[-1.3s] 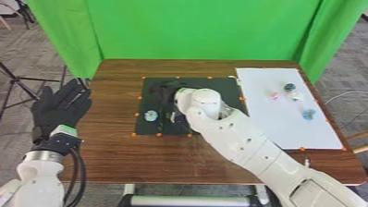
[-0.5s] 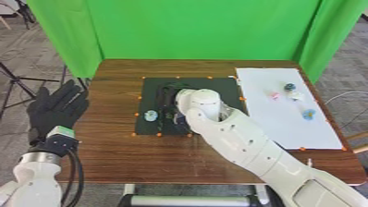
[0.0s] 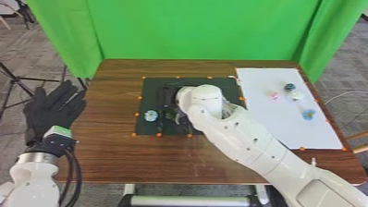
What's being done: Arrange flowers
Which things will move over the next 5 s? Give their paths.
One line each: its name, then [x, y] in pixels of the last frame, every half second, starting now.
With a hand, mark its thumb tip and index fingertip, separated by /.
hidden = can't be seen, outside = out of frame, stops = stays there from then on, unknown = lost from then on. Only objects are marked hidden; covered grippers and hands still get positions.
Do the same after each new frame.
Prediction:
left robot hand: [40, 88]/[69, 81] [35, 91]/[64, 84] [30, 95]/[60, 86] [26, 98]/[56, 89] [26, 99]/[57, 91] stops
right robot hand: [166, 102]/[160, 102] [215, 103]/[208, 103] [264, 103]/[256, 103] [303, 105]/[295, 106] [307, 114]/[300, 114] [311, 118]/[306, 119] [305, 115]/[301, 116] [305, 117]/[300, 119] [310, 125]/[306, 128] [313, 128]/[309, 131] [315, 128]/[311, 129]

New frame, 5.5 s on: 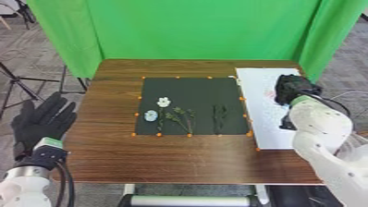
light blue flower: hidden [206, 97] [184, 105] [178, 109] hidden hidden [174, 113] stops
left robot hand: [28, 101]/[58, 93] [43, 99]/[70, 93] [47, 97]/[74, 91] [49, 95]/[75, 90] [47, 95]/[74, 89] [46, 96]/[73, 90] [42, 97]/[70, 91] [38, 98]/[67, 92] stops
right robot hand: [283, 102]/[278, 102] [208, 96]/[203, 95] [185, 104]/[179, 102] [179, 108]/[173, 106] [181, 112]/[175, 110] [183, 110]/[176, 108] [214, 99]/[206, 97] [260, 88]/[252, 89] [269, 96]/[263, 96] [278, 103]/[273, 103] [277, 99]/[273, 98]

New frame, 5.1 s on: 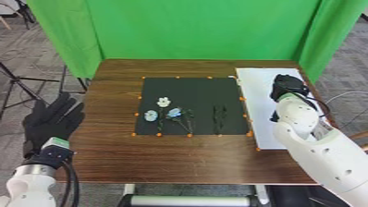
left robot hand: [39, 101]/[66, 93] [42, 99]/[68, 92] [44, 98]/[71, 91] [47, 97]/[73, 90] [48, 97]/[74, 90] [47, 97]/[73, 90] [42, 97]/[70, 90] [39, 99]/[67, 91] [38, 100]/[66, 93] [38, 102]/[66, 94] [36, 103]/[64, 96]
right robot hand: [277, 98]/[273, 97] [246, 100]/[241, 99] [214, 103]/[209, 101] [194, 105]/[189, 103] [193, 106]/[187, 104] [196, 108]/[189, 105] [230, 92]/[221, 90] [279, 86]/[270, 86] [296, 94]/[288, 95] [297, 101]/[292, 103] [293, 101]/[289, 100]

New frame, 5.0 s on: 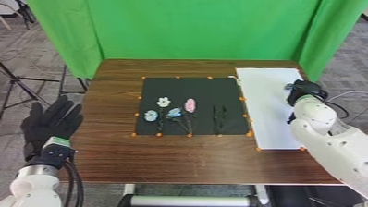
cream white flower: [289, 96] [243, 79] [235, 87] [227, 94] [222, 99] stops
left robot hand: [36, 103]/[64, 96] [35, 103]/[64, 96] [40, 102]/[68, 95] [46, 100]/[72, 94] [53, 98]/[76, 92] [69, 89]/[90, 85] [84, 84]/[103, 80] [90, 81]/[111, 78] [93, 81]/[116, 76] [92, 81]/[116, 76] [90, 80]/[113, 75]
right robot hand: [293, 101]/[289, 100] [250, 86]/[246, 83] [241, 92]/[237, 88] [232, 98]/[228, 93] [227, 102]/[222, 96] [226, 102]/[221, 95] [248, 93]/[242, 90] [274, 93]/[268, 94] [290, 95]/[285, 97] [292, 94]/[287, 94] [272, 102]/[268, 100]

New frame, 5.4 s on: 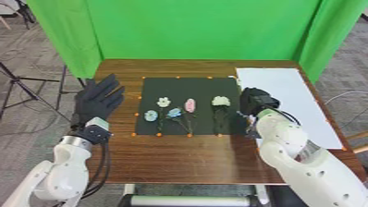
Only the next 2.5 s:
dark blue flower: [242, 113] [239, 113] [236, 114] stops
left robot hand: [90, 80]/[113, 75] [89, 80]/[112, 75] [88, 80]/[110, 76] [84, 79]/[106, 75] [64, 78]/[87, 71] [44, 77]/[70, 68]
right robot hand: [247, 113]/[243, 110] [246, 113]/[240, 108] [245, 113]/[238, 106] [246, 100]/[243, 89] [288, 71]/[273, 50] [327, 68]/[290, 39]

